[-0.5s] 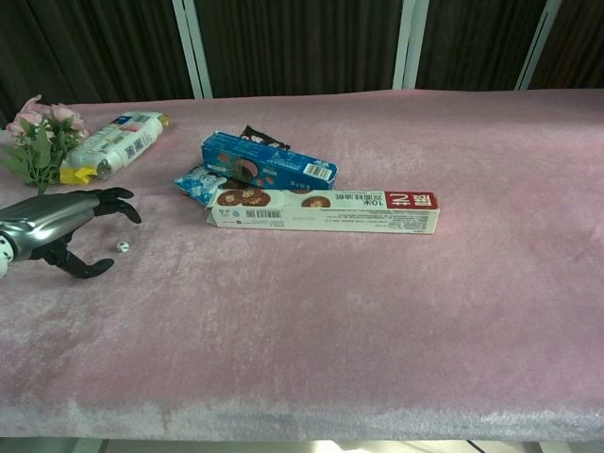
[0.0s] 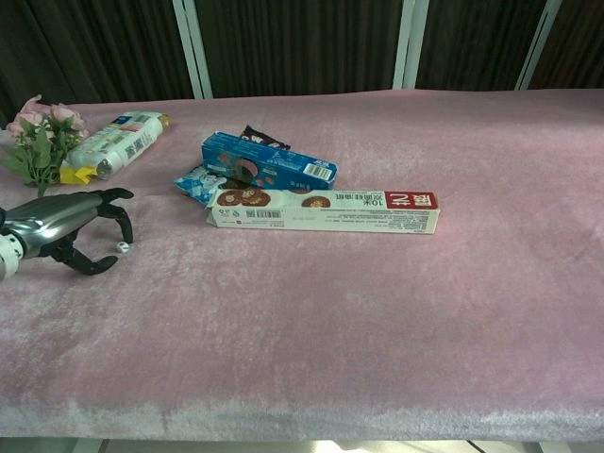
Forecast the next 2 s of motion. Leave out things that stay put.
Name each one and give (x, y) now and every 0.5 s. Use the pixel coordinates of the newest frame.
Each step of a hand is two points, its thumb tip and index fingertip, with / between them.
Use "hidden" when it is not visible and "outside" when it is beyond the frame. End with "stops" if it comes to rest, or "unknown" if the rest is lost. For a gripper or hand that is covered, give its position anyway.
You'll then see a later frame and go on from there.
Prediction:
small white die: (123, 247) (124, 249) (131, 229) (170, 239) (201, 229)
robot hand: (116, 259)/(129, 242) (125, 255)/(128, 245) (123, 232)/(132, 216) (123, 229)/(149, 181) outside

